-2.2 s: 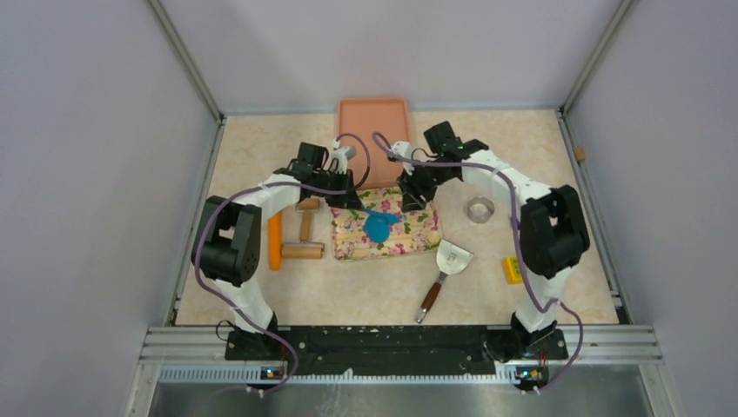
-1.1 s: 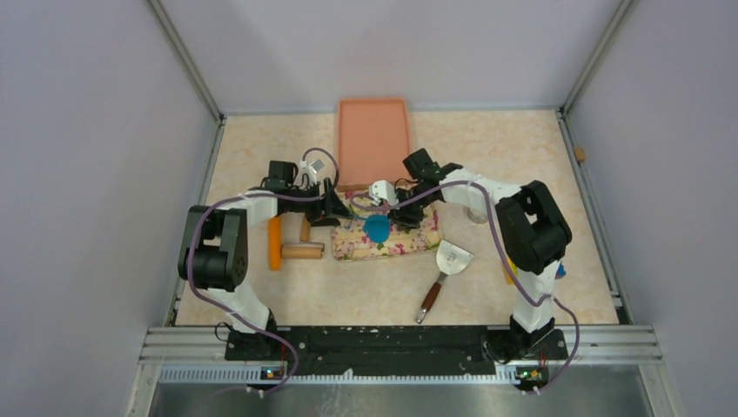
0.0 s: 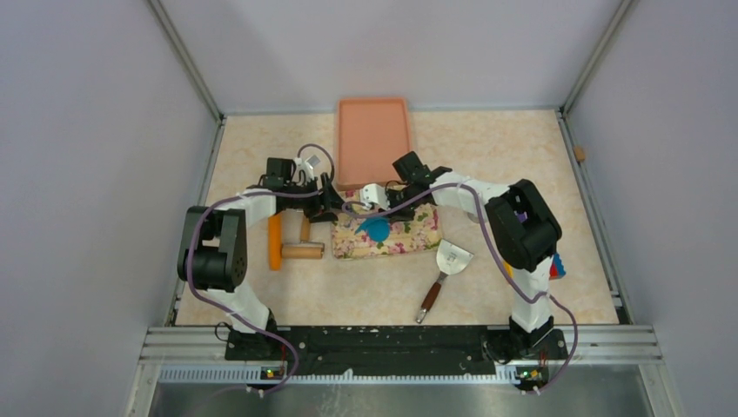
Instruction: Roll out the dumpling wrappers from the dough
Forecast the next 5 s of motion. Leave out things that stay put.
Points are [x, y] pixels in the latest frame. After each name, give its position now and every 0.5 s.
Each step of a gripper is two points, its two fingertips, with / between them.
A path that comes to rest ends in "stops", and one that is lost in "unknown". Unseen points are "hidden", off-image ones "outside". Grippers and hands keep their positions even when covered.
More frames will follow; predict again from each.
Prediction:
blue dough scrap: [372, 225] [364, 222] [344, 219] [349, 209] [398, 206] [402, 209] stops
robot's left gripper: [339, 217]/[351, 209] [332, 212]/[344, 204] [310, 203]/[323, 193] [307, 200]/[320, 190] [307, 199]/[319, 189] [307, 201]/[320, 192] [324, 200]/[337, 195] [349, 194]/[361, 193] [377, 198]/[388, 194] [394, 197]/[404, 190] [399, 197]/[410, 191]
robot's right gripper: [389, 220]/[389, 218] [372, 211]/[372, 208] [347, 215]/[346, 212] [355, 196]/[355, 193] [404, 192]/[405, 190] [408, 201]/[414, 190] [411, 205]/[424, 190] [410, 210]/[420, 194] [409, 208]/[419, 189] stops

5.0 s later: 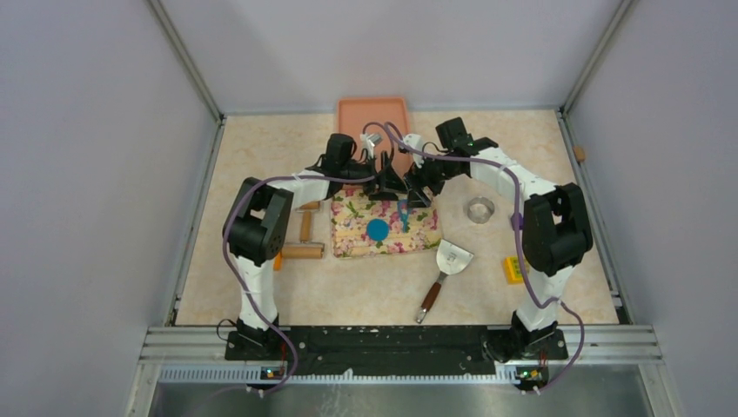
robot's left gripper: [400, 197]/[410, 191] [397, 204]/[409, 198] [395, 201]/[406, 196] [395, 182]/[398, 180] [385, 173]/[391, 207] [399, 165]/[403, 198] [401, 166]/[404, 200] [401, 169]/[404, 202] [401, 170]/[404, 204] [390, 171]/[404, 204] [401, 171]/[420, 197]
robot's right gripper: [407, 206]/[417, 187] [407, 203]/[417, 185] [413, 191]/[424, 174] [415, 173]/[423, 166] [416, 173]/[429, 169] [407, 194]/[423, 189] [401, 196]/[416, 192] [398, 201]/[413, 197] [404, 202]/[422, 197] [406, 196]/[427, 197] [404, 191]/[426, 200]

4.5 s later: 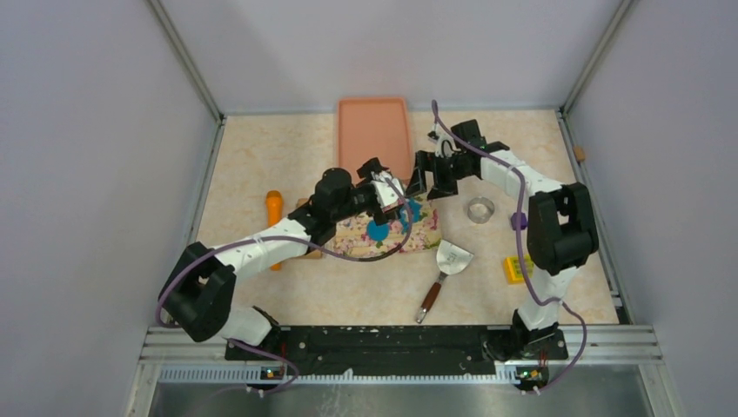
robot's left gripper: [391, 171]/[404, 204] [401, 171]/[420, 197] [394, 170]/[419, 189] [393, 175]/[419, 193] [375, 186]/[401, 202] [372, 186]/[391, 198] [371, 189]/[371, 198] [373, 192]/[373, 189] [374, 197]/[376, 187] [356, 199]/[370, 223] [365, 210]/[377, 237]
robot's right gripper: [406, 195]/[427, 197] [404, 191]/[425, 200] [407, 188]/[428, 200] [411, 191]/[431, 204] [418, 193]/[437, 208] [425, 188]/[440, 197] [429, 176]/[424, 182] [429, 177]/[426, 183] [427, 180]/[431, 182] [462, 240]/[476, 231] [465, 253]/[474, 245]

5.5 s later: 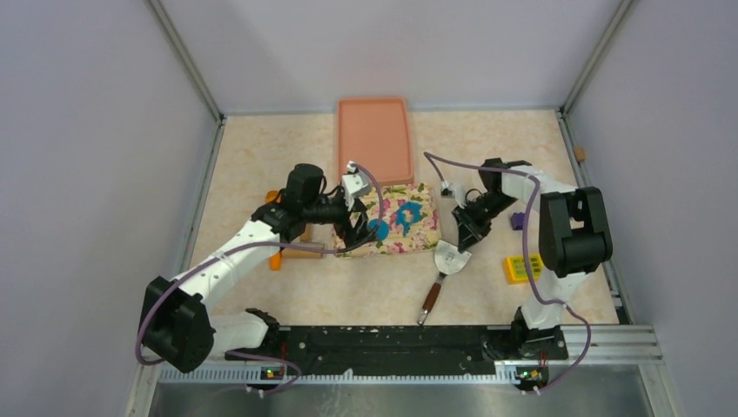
metal spatula with wooden handle: [443, 278] [433, 277] [424, 277] [414, 277] [407, 254] [399, 227] [393, 204] [386, 199] [384, 197] [390, 192] [394, 199]
robot's left gripper: [369, 211]/[379, 237] [383, 216]/[392, 233] [401, 237]/[405, 248] [400, 231]/[405, 245] [406, 235]/[407, 239] [398, 214]/[398, 214] [373, 182]/[373, 182] [362, 179]/[362, 179] [359, 177]/[359, 177] [337, 175]/[349, 193] [393, 195]/[391, 222]
robot's right gripper: [460, 250]/[461, 249] [437, 242]/[437, 241] [425, 240]/[425, 239] [422, 239]/[422, 239] [418, 233]/[418, 233] [414, 219]/[430, 202] [397, 209]/[414, 202] [392, 212]/[404, 208] [393, 213]/[396, 212] [409, 209]/[411, 207] [412, 217]/[414, 215]

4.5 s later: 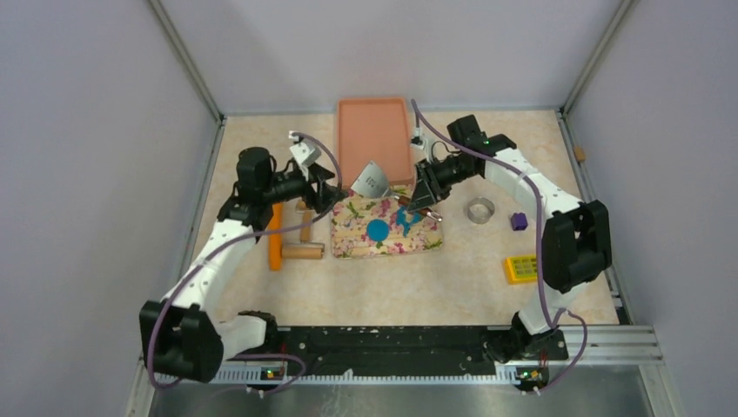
metal spatula with wooden handle: [390, 192] [394, 200] [397, 204] [394, 205] [394, 204] [398, 206] [404, 209] [414, 213] [429, 217] stops
robot's left gripper: [337, 176]/[349, 193] [393, 195]/[391, 222] [402, 202]/[399, 215] [401, 209]/[400, 214] [400, 207]/[401, 212] [409, 204]/[410, 208] [408, 206]/[410, 210] [364, 195]/[380, 212] [327, 220]/[340, 218] [326, 227]/[335, 224] [333, 224]/[334, 224]
robot's right gripper: [408, 209]/[411, 207] [412, 217]/[415, 215] [412, 219]/[414, 216] [412, 213]/[418, 208] [418, 190]/[431, 196] [414, 192]/[424, 196] [418, 195]/[423, 196] [435, 211]/[440, 212] [441, 210]/[447, 211] [441, 210]/[447, 211] [432, 211]/[438, 210]

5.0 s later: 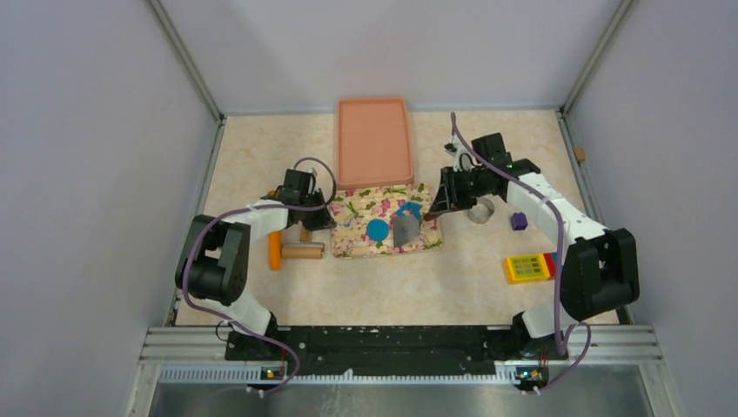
round blue dough wrapper: [378, 230] [378, 230] [378, 230] [378, 230] [378, 230] [377, 230] [377, 229] [376, 229] [373, 227] [371, 215] [372, 153]
metal spatula with wooden handle: [424, 219] [423, 219] [420, 216] [418, 215] [417, 215] [412, 215] [410, 215] [408, 214] [404, 212] [402, 203] [400, 146]
robot's left gripper: [334, 224]/[334, 224] [334, 224]/[334, 224] [334, 224]/[334, 224] [334, 224]/[334, 224] [334, 224]/[334, 224] [335, 224]/[335, 224] [335, 224]/[335, 224] [334, 224]/[334, 224] [333, 223]/[333, 223] [328, 216]/[335, 213] [326, 175]/[339, 171]
robot's right gripper: [432, 210]/[438, 210] [429, 209]/[435, 209] [426, 209]/[432, 209] [426, 209]/[432, 208] [426, 208]/[432, 207] [423, 207]/[429, 207] [420, 208]/[426, 208] [420, 204]/[425, 204] [417, 203]/[421, 202] [419, 189]/[422, 189] [418, 137]/[423, 137]

